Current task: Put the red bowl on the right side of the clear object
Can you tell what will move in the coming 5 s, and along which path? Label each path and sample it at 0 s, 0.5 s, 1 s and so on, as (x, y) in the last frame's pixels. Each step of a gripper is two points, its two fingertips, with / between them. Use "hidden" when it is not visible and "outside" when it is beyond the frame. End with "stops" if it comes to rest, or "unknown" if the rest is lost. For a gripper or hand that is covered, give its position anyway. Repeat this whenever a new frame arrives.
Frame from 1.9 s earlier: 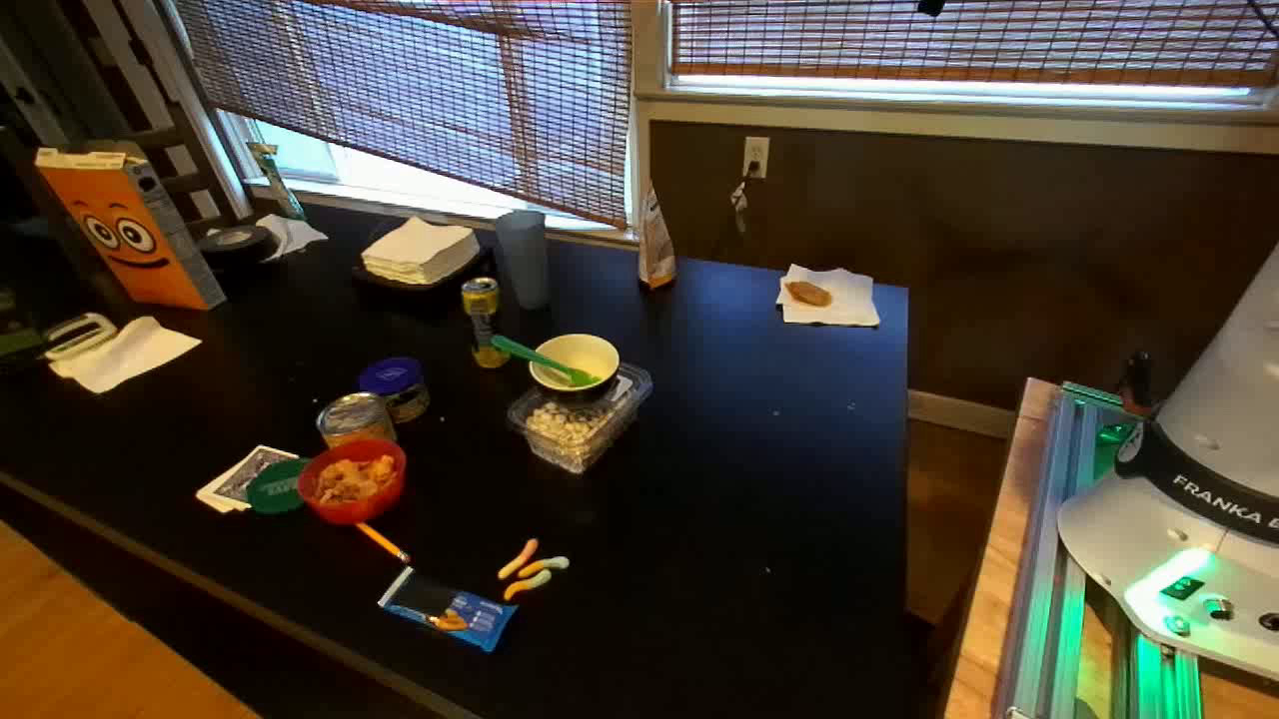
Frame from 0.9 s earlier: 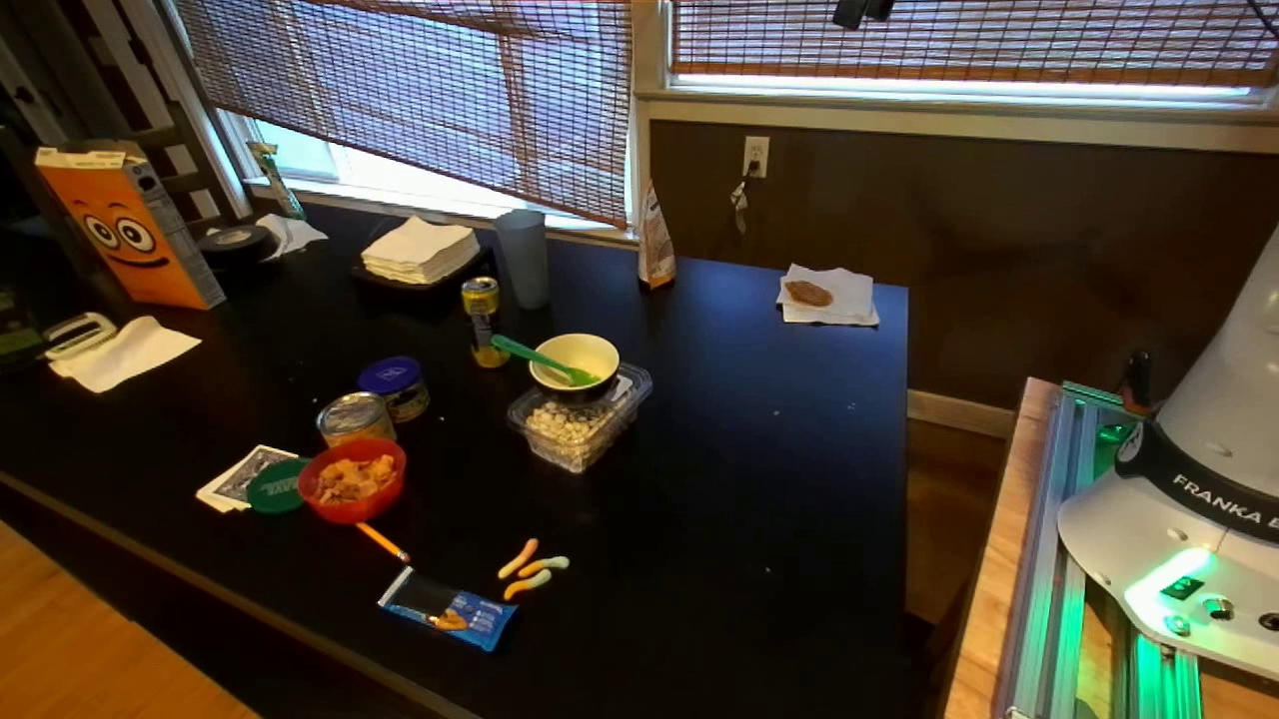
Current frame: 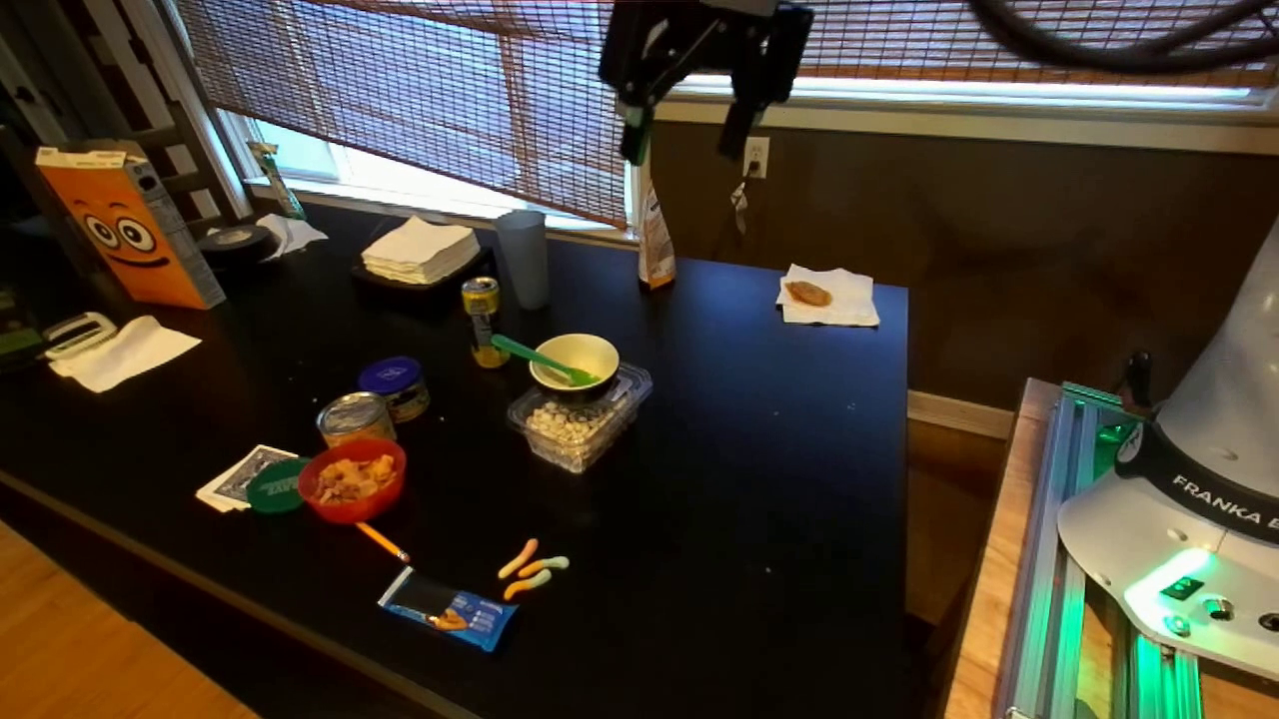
gripper: (724, 154)/(635, 156) (615, 242)/(514, 249) (591, 259)/(490, 267) (591, 259)/(490, 267) (540, 330)/(431, 343) (460, 395)/(353, 406) (427, 422)/(333, 426) (443, 448)/(361, 452) (436, 471)/(358, 471) (409, 475)/(362, 473) (401, 456)/(398, 456)

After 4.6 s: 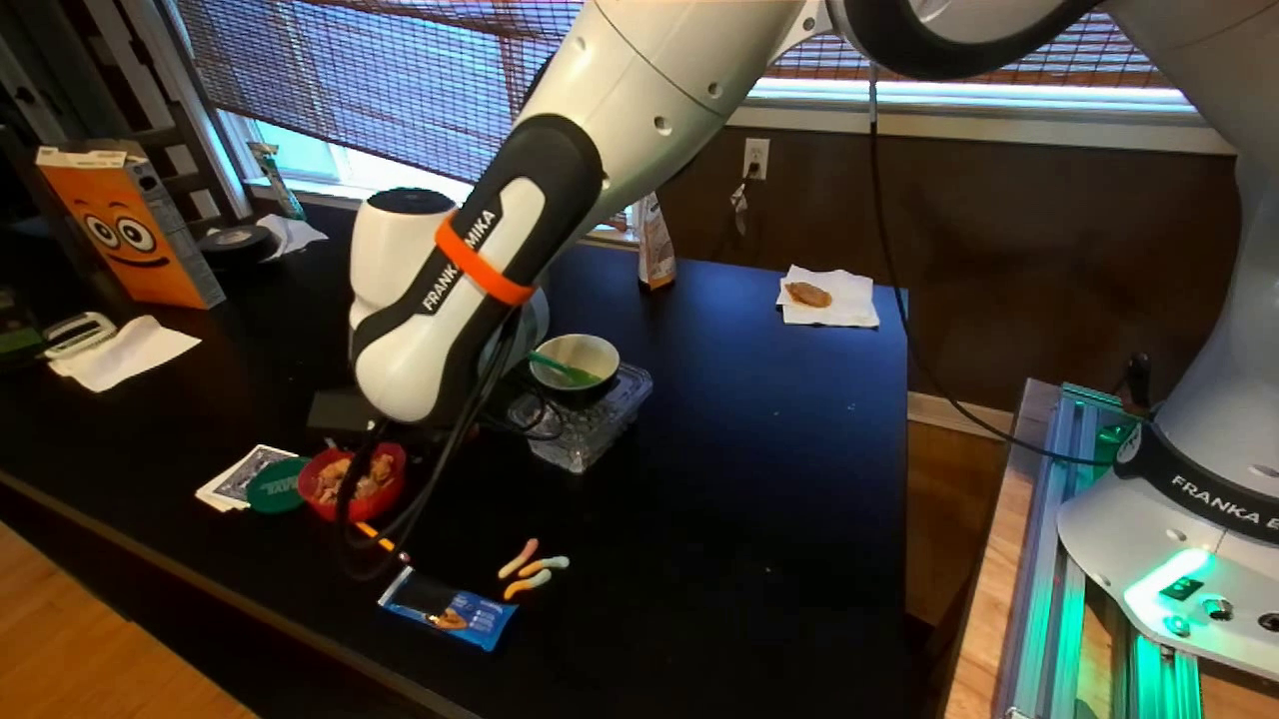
red bowl of cereal: (354, 479) (349, 481) (344, 483) (344, 488) (339, 454) (384, 400) (463, 349) (511, 320) (539, 297) (581, 287) (614, 308)
gripper: (407, 469)/(369, 467) (399, 458)/(399, 458) (409, 471)/(375, 470) (408, 481)/(391, 480) (386, 458)/(383, 458) (445, 363)/(443, 363) (546, 314)/(543, 314) (560, 308)/(557, 308) (583, 287)/(581, 287) (626, 281)/(624, 280) (646, 307)/(645, 306)

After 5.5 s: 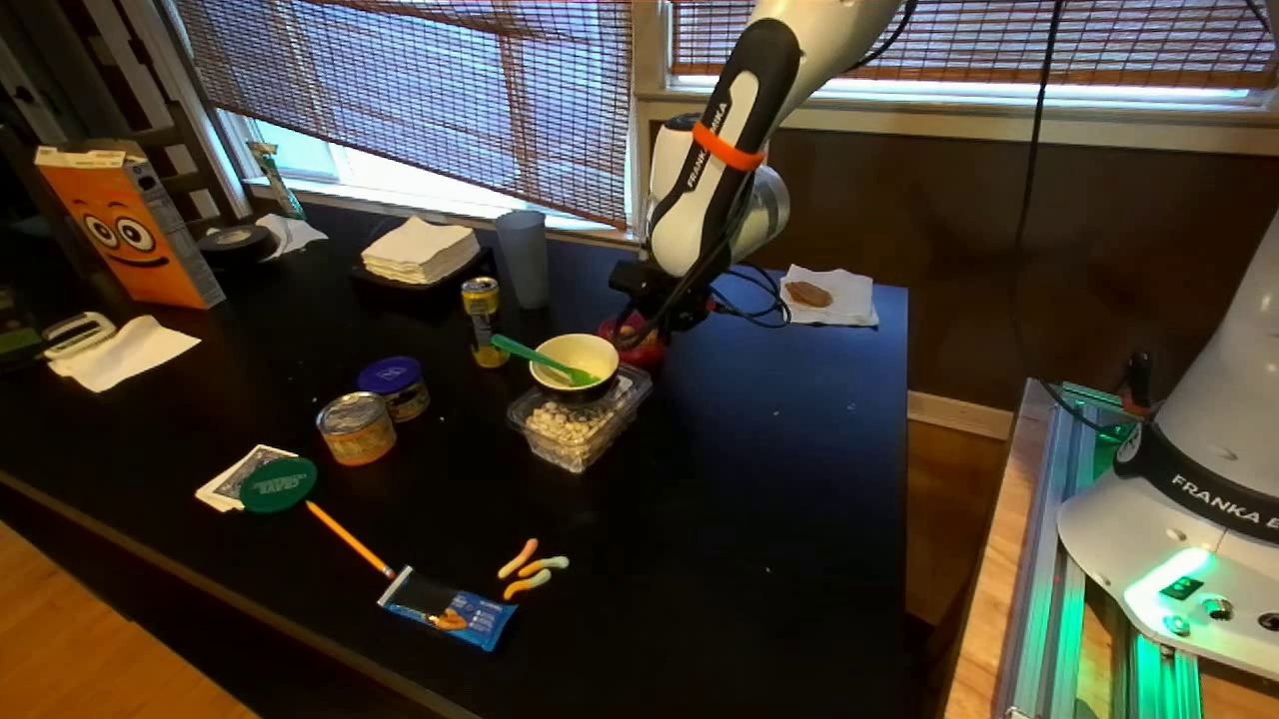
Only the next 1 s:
gripper: (666, 341)/(662, 340) (674, 338)/(643, 328) (677, 273)/(621, 263)

